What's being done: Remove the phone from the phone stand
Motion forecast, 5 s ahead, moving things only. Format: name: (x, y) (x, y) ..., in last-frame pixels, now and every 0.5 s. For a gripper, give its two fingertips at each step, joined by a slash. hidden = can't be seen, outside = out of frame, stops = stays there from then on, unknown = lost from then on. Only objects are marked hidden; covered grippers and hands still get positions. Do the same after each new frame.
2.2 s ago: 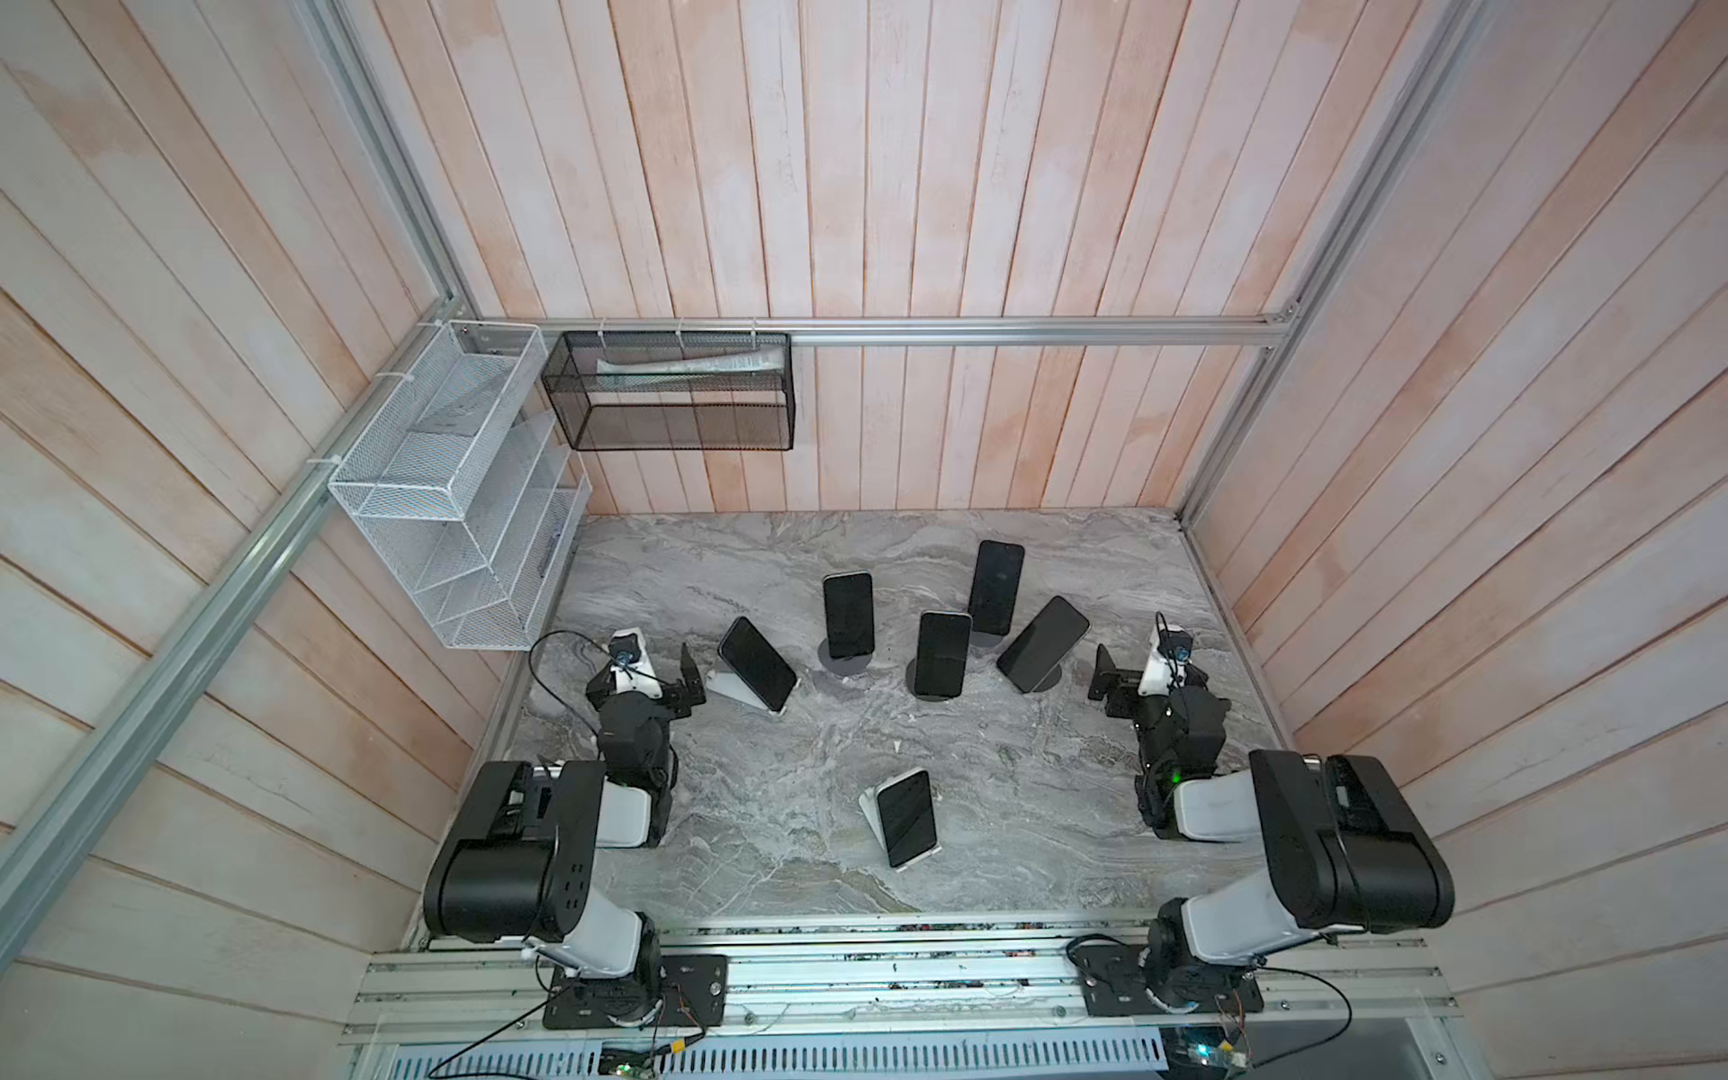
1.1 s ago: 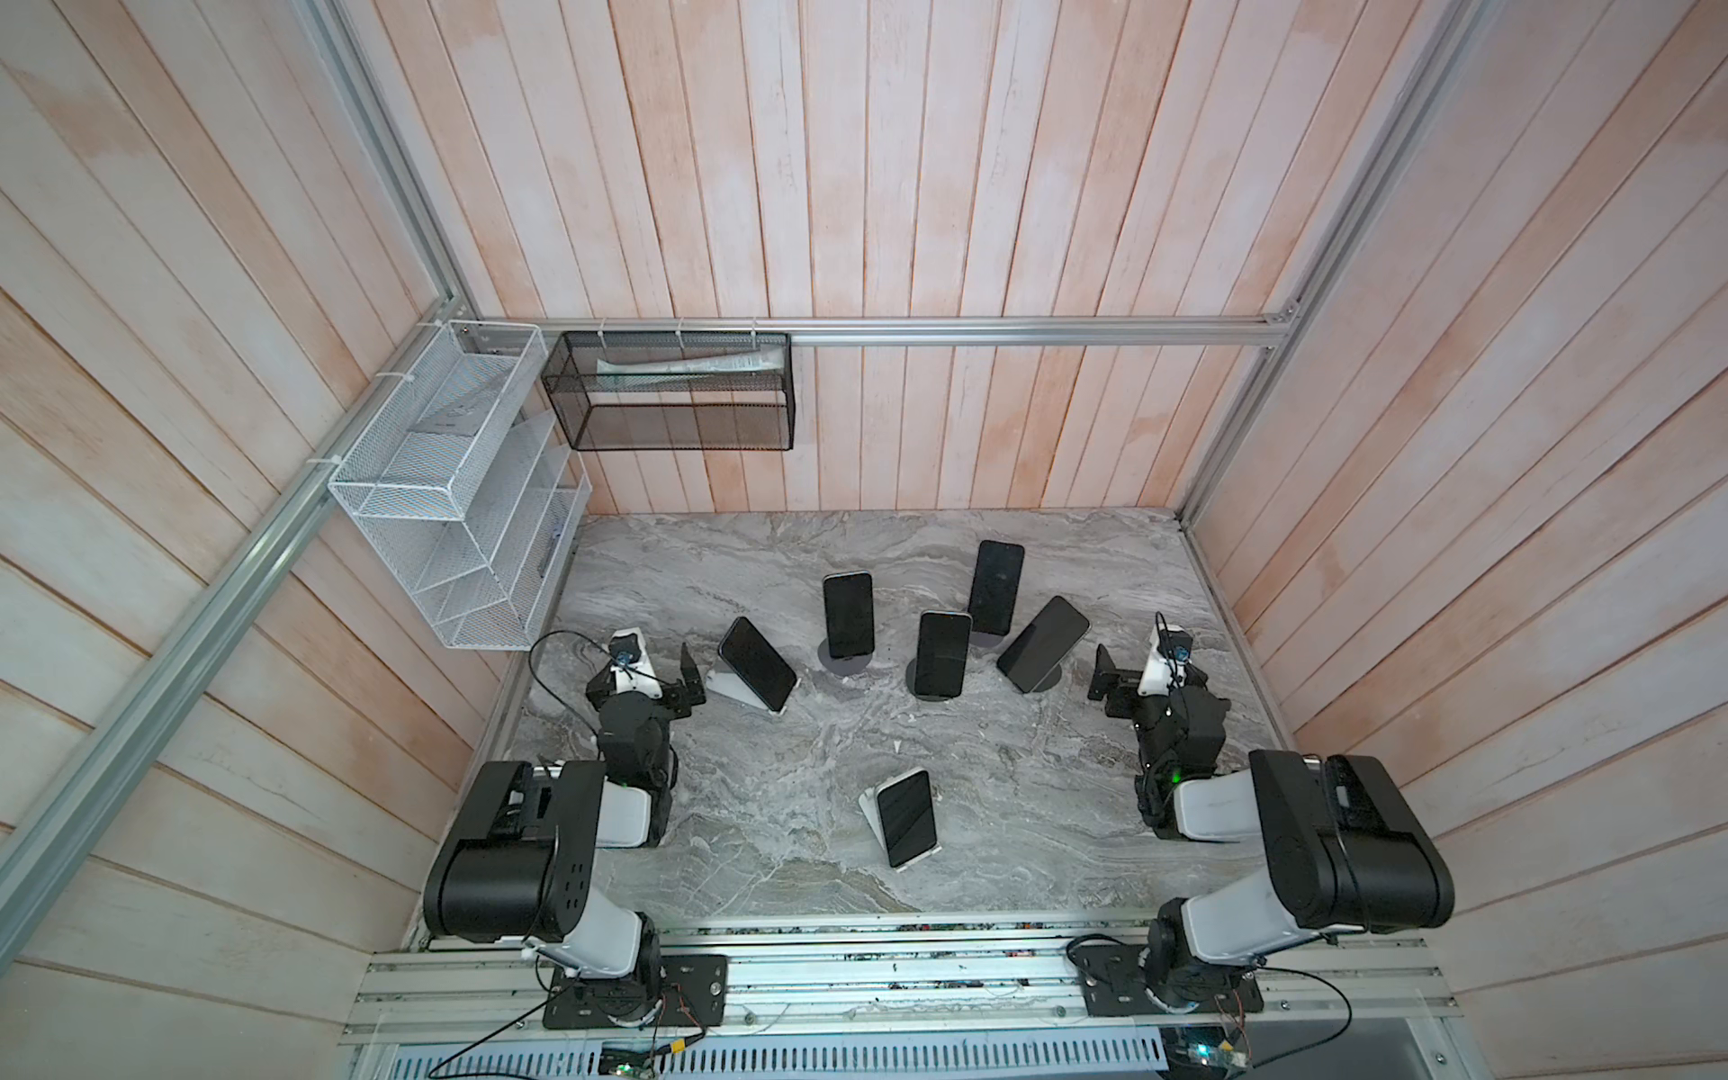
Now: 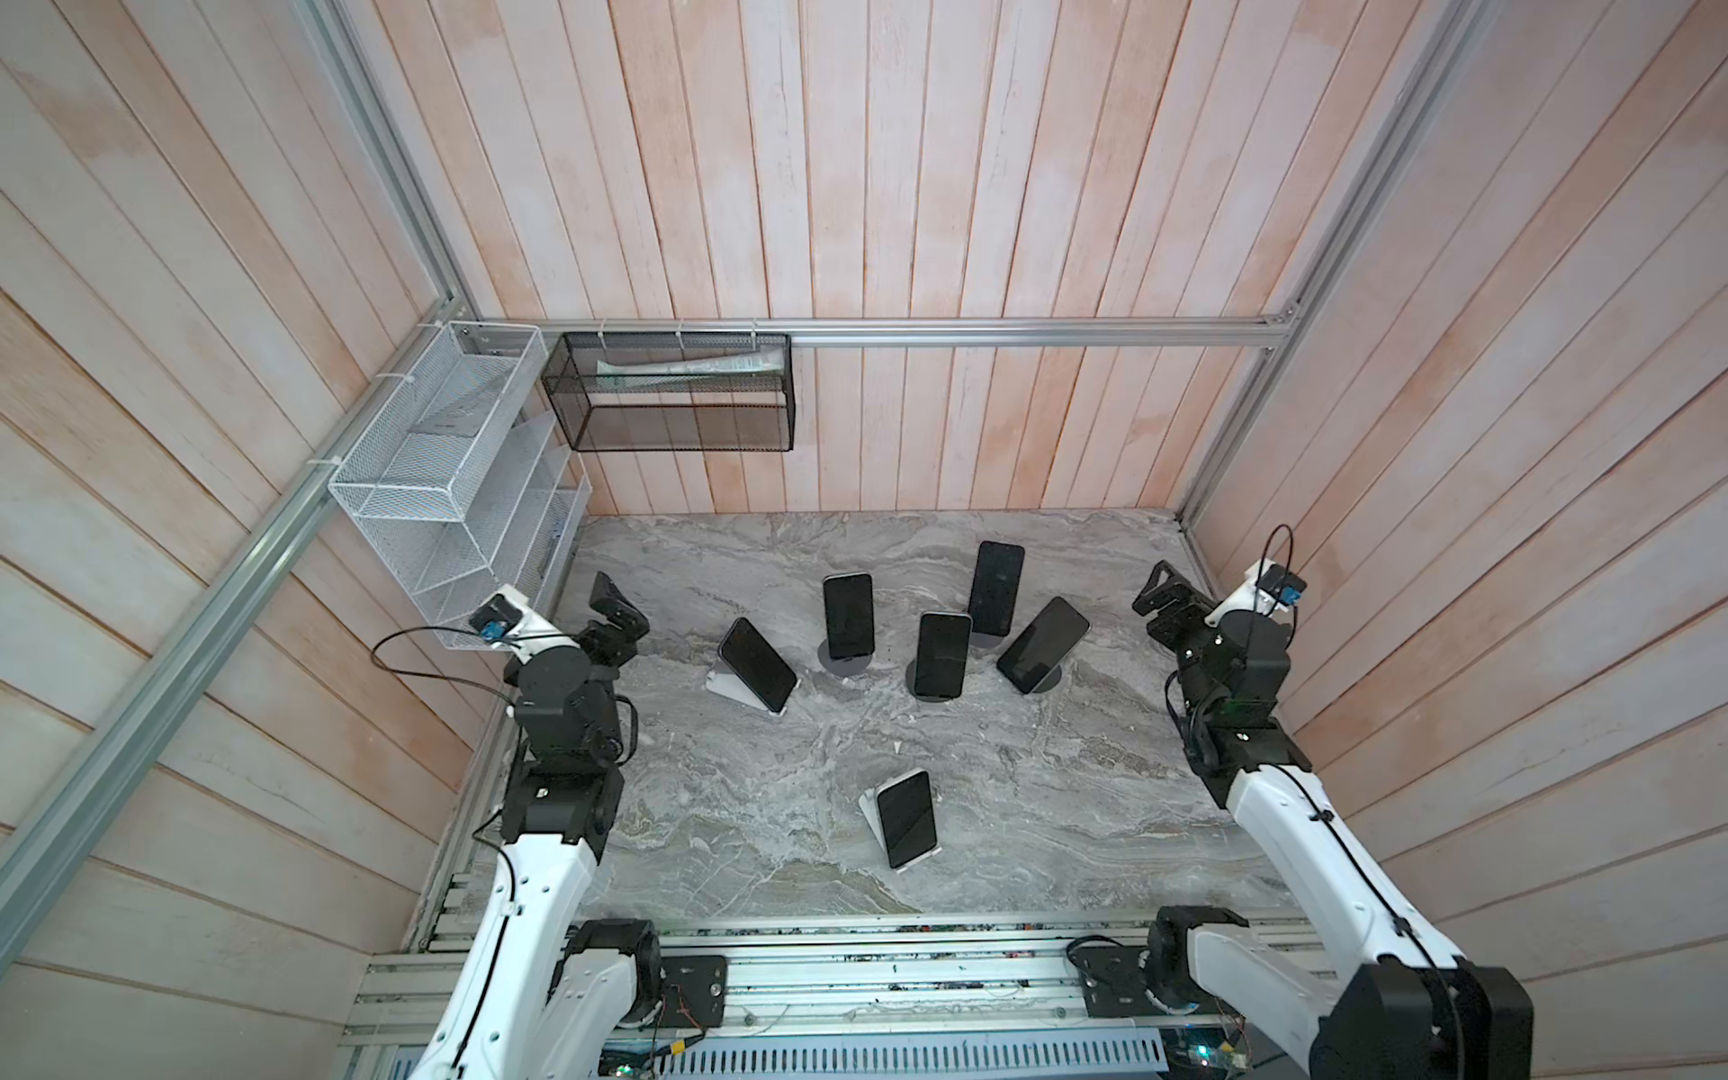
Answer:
left gripper: (594, 578)/(602, 572) (613, 643)/(624, 637) (703, 683)/(715, 683) (731, 679)/(744, 681) (758, 678)/(770, 684) (769, 681)/(780, 689) stops
right gripper: (1156, 567)/(1164, 559) (1112, 640)/(1118, 629) (1012, 782)/(1018, 771) (991, 752)/(996, 741) (914, 779)/(913, 756) (877, 814)/(869, 779) (880, 822)/(871, 784) (885, 819)/(876, 783) (888, 816)/(880, 781) (890, 809)/(882, 780) (892, 802)/(886, 782)

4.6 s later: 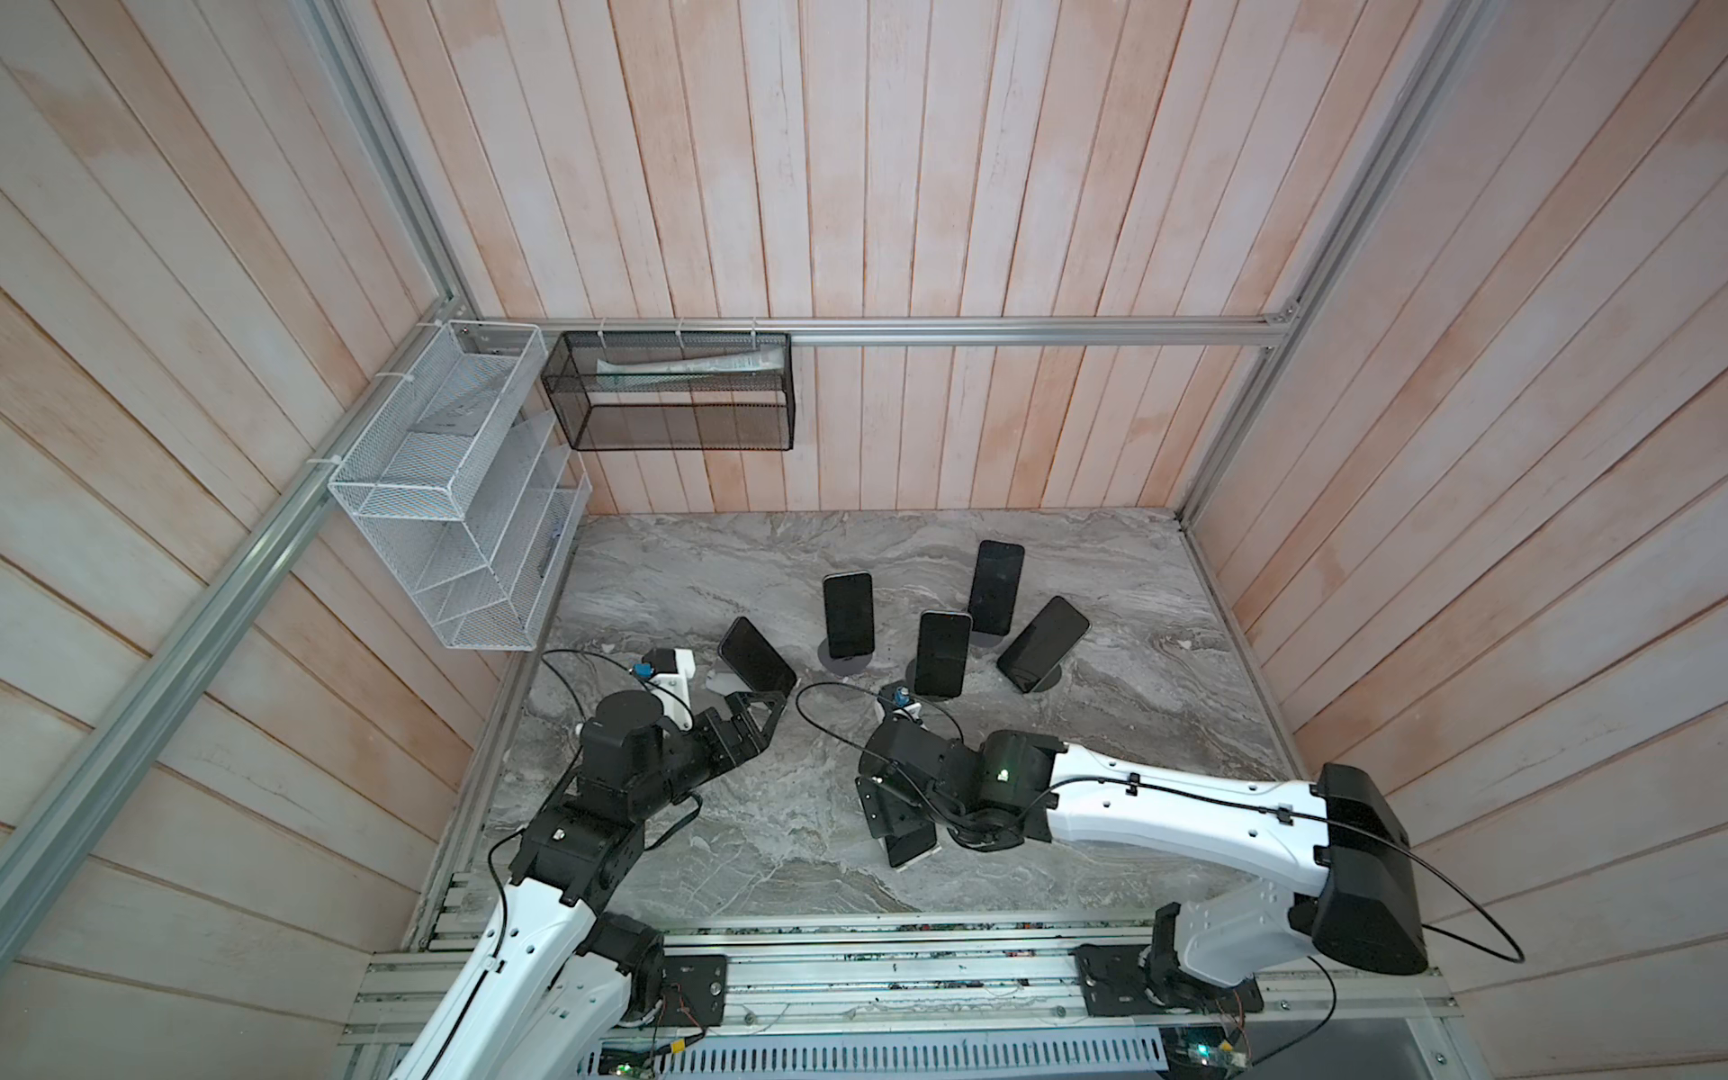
black smartphone: (904, 815) (904, 815) (906, 809) (908, 795) (933, 764) (995, 760) (1022, 779) (1023, 788) stops
left gripper: (775, 691)/(786, 697) (775, 690)/(786, 695) (775, 686)/(786, 692) (777, 679)/(788, 686) (779, 671)/(790, 680) (795, 685)/(806, 691) (827, 710)/(838, 718) (856, 721)/(867, 729) stops
right gripper: (891, 807)/(883, 780) (893, 801)/(886, 782) (895, 790)/(889, 777) (897, 774)/(892, 760) (921, 742)/(917, 729) (983, 736)/(983, 723) (1009, 752)/(1009, 739) stops

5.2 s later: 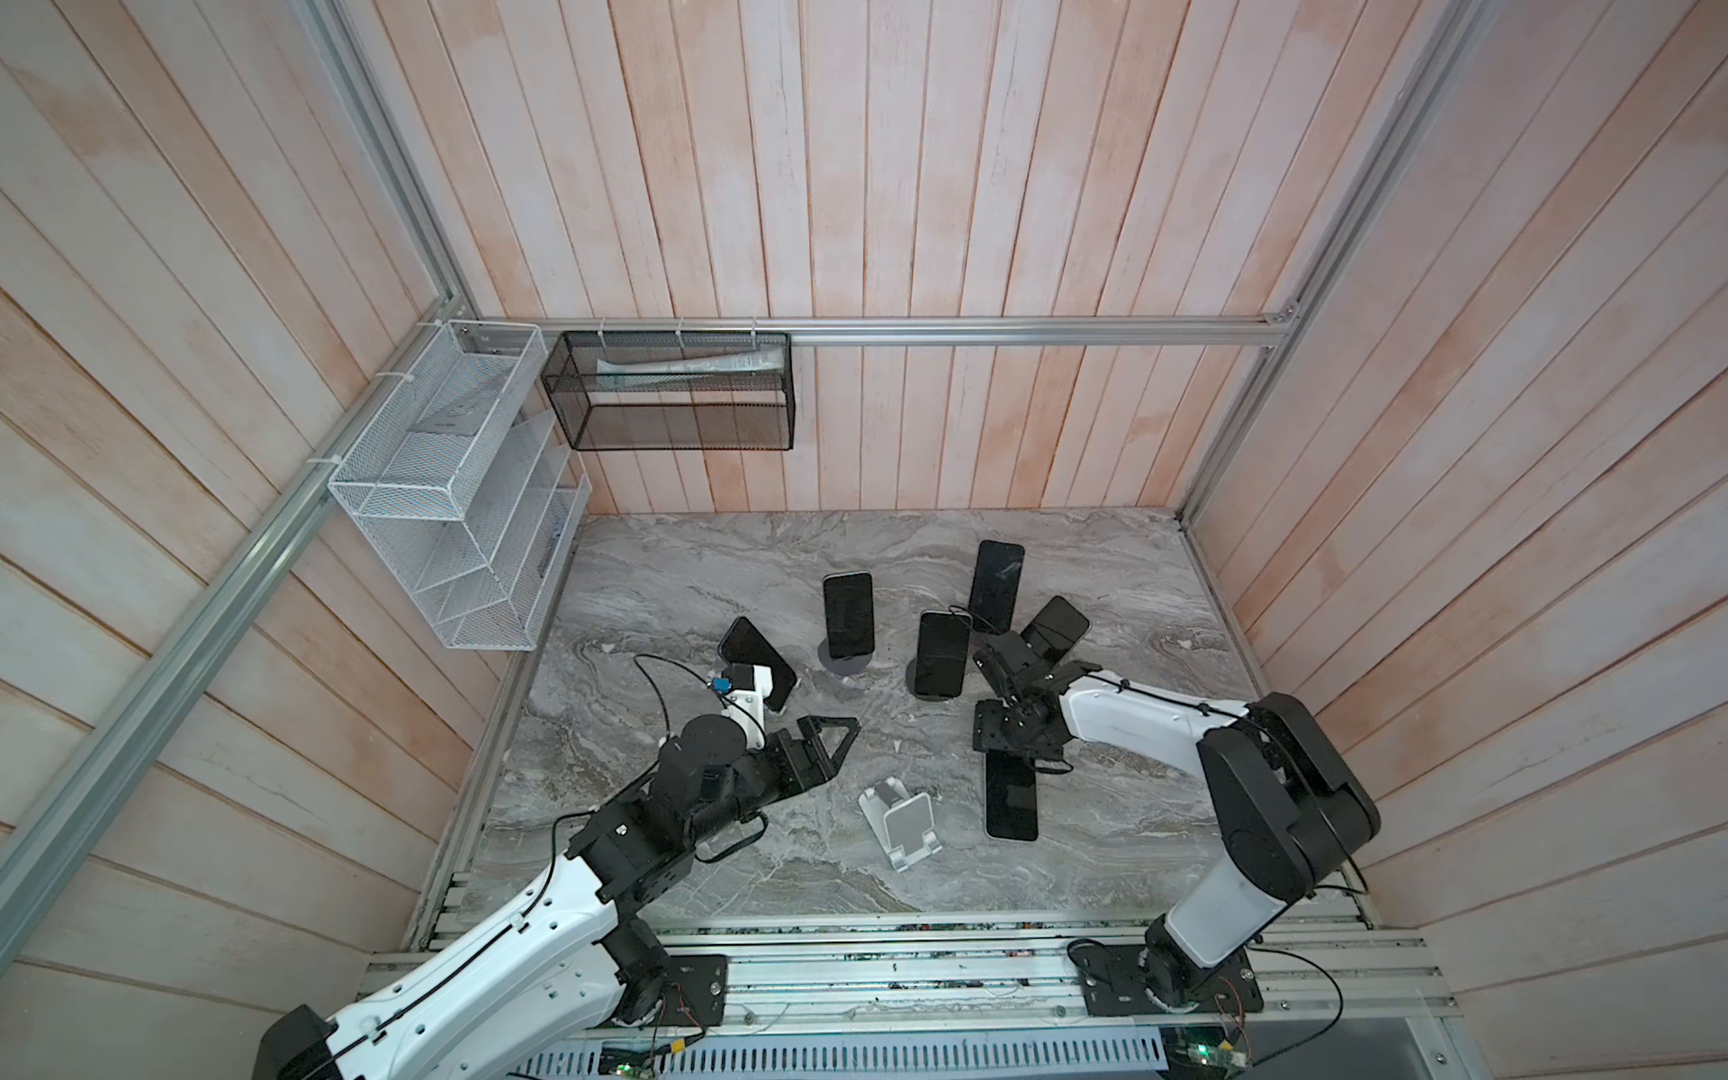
white phone stand: (899, 823) (899, 823) (899, 823) (899, 823) (899, 823) hidden hidden hidden (1008, 608) (1147, 558) (1129, 578)
left gripper: (851, 718)/(861, 724) (829, 725)/(840, 731) (800, 709)/(811, 716) (783, 699)/(794, 705) (786, 699)/(796, 707) (791, 699)/(802, 707) (791, 704)/(802, 711) (791, 699)/(803, 705) (791, 673)/(804, 681) (791, 661)/(802, 669) (791, 661)/(802, 667)
right gripper: (1002, 751)/(1002, 740) (990, 753)/(990, 730) (984, 725)/(986, 696) (991, 729)/(991, 697) (913, 823)/(907, 791) (886, 869)/(877, 834) (893, 849)/(885, 827) (920, 788)/(913, 775) (1009, 636)/(1007, 623) (1140, 560)/(1144, 549) (1128, 571)/(1131, 561)

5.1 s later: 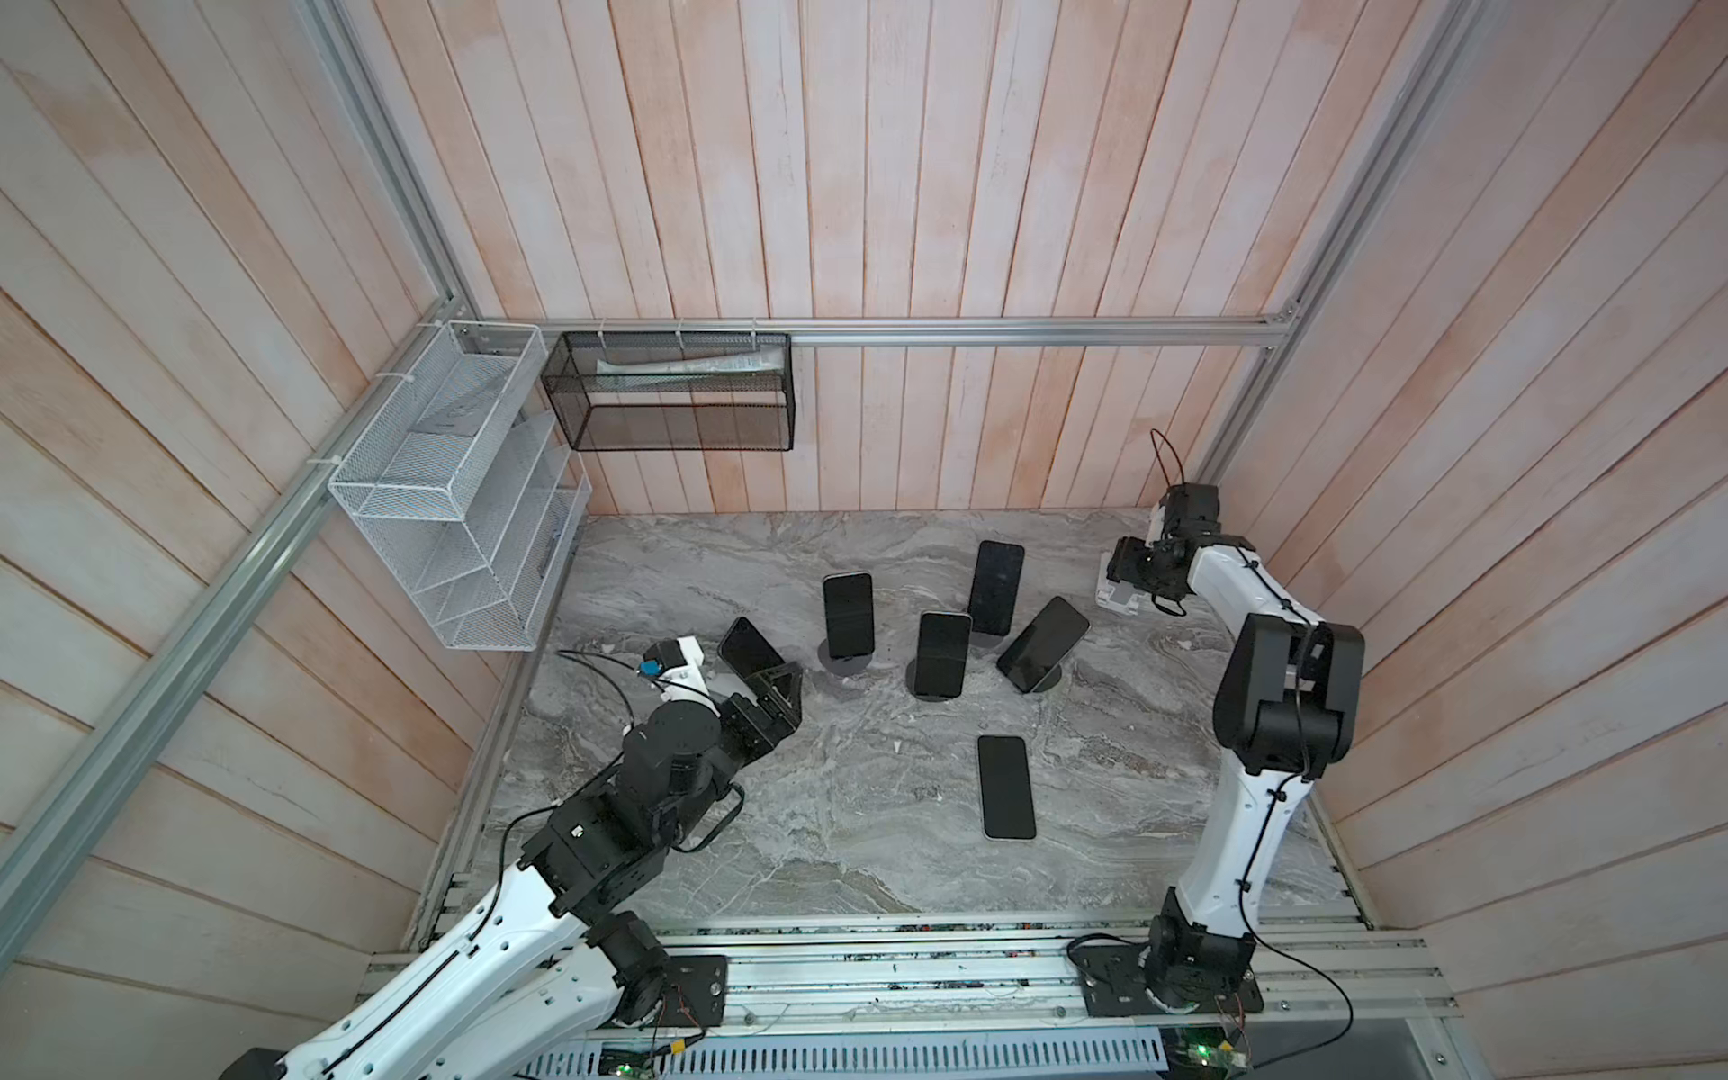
left gripper: (791, 661)/(802, 667) (794, 667)/(805, 672) (761, 659)/(772, 663) (729, 653)/(740, 655) (719, 653)/(730, 654) (778, 669)/(789, 673) (824, 689)/(835, 697) (826, 691)/(837, 697) (822, 689)/(833, 696) stops
right gripper: (1118, 578)/(1120, 567) (1104, 594)/(1112, 572) (1122, 587)/(1129, 562) (1123, 582)/(1128, 553) (1049, 593)/(1052, 559) (963, 625)/(966, 592) (934, 631)/(937, 599) stops

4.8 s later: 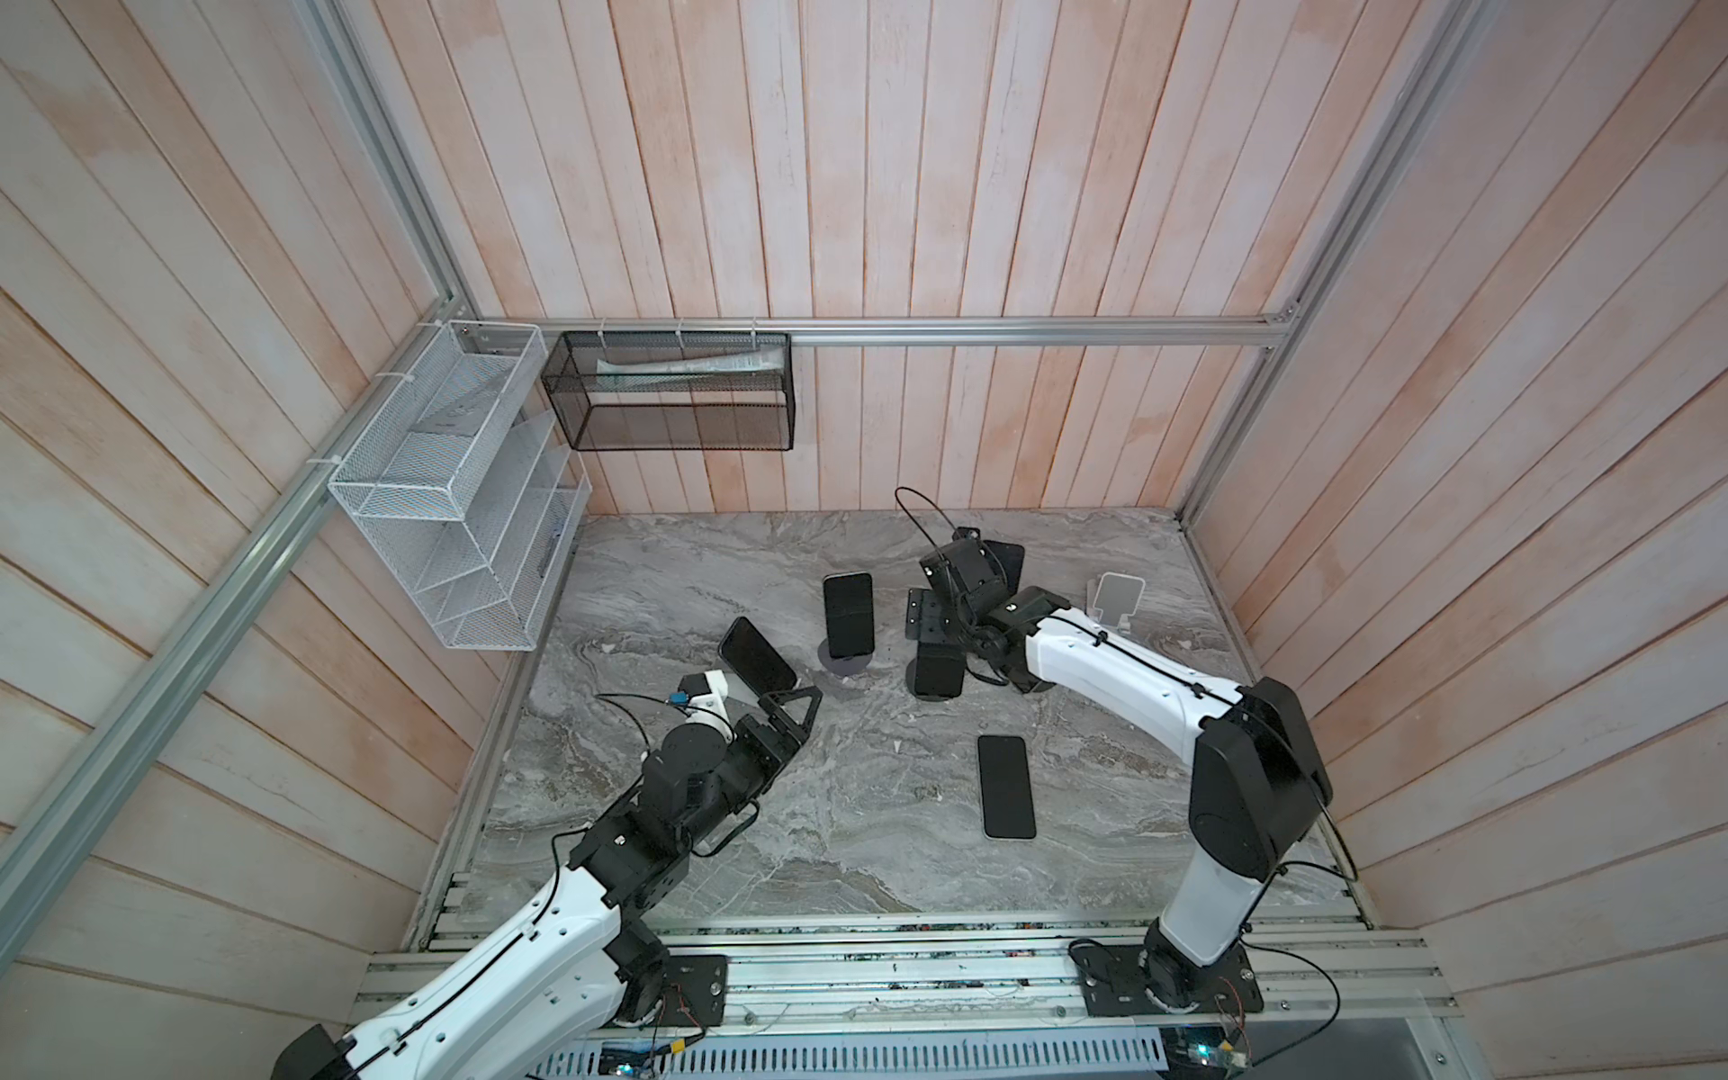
black smartphone: (940, 653) (940, 653) (941, 652) (947, 648) (959, 664) (951, 726) (942, 779) (943, 786) (944, 792) stops
left gripper: (813, 686)/(824, 691) (810, 686)/(821, 691) (803, 688)/(814, 694) (796, 690)/(806, 696) (791, 699)/(802, 705) (780, 714)/(791, 720) (778, 731)/(789, 736) (782, 727)/(793, 732) (786, 723)/(797, 729) stops
right gripper: (926, 634)/(929, 607) (932, 629)/(932, 616) (933, 628)/(933, 615) (939, 626)/(939, 613) (948, 640)/(948, 626) (943, 698)/(943, 685) (934, 748)/(934, 735) (935, 751)/(935, 739) stops

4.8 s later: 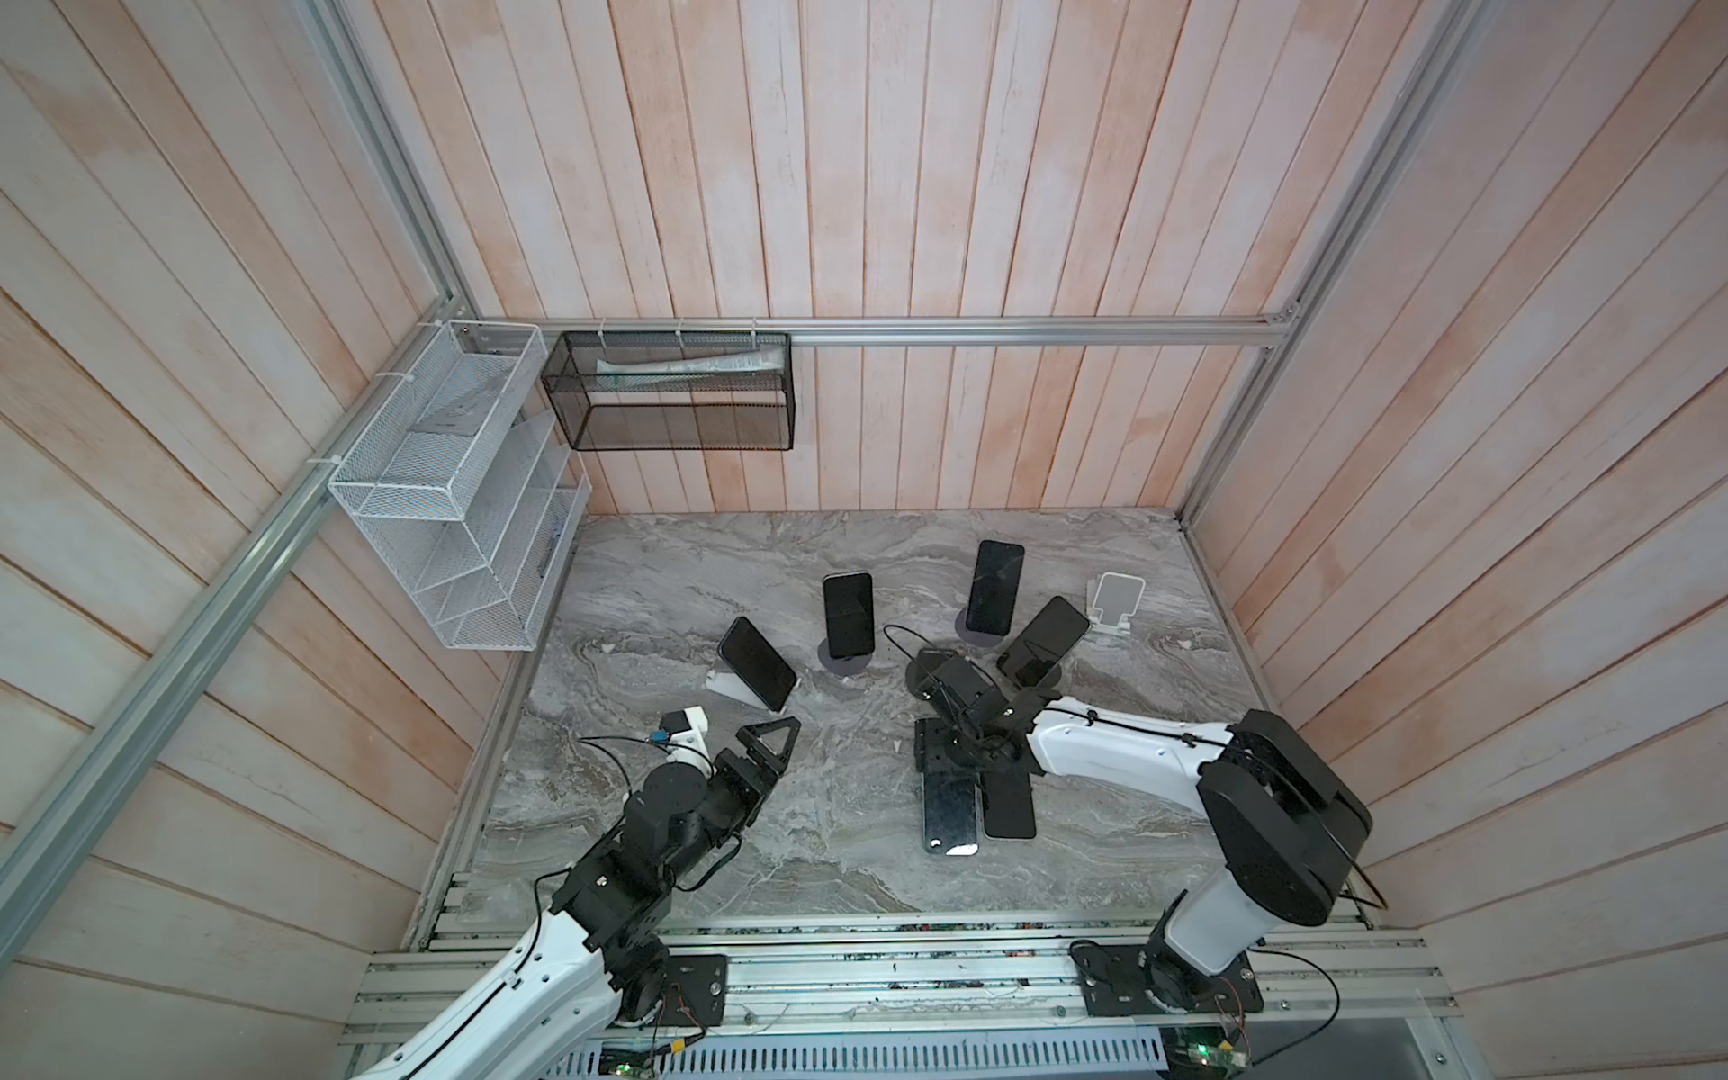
dark round-base phone stand: (934, 670) (934, 670) (934, 670) (934, 670) (934, 670) (934, 670) hidden (934, 670) (935, 670) (929, 640) (918, 597)
right gripper: (940, 761)/(940, 751) (935, 760)/(935, 749) (930, 760)/(930, 746) (923, 762)/(923, 740) (915, 764)/(915, 736) (911, 747)/(911, 716) (915, 698)/(915, 667) (921, 661)/(921, 632) (924, 661)/(924, 640) (923, 627)/(923, 616) (915, 583)/(915, 572)

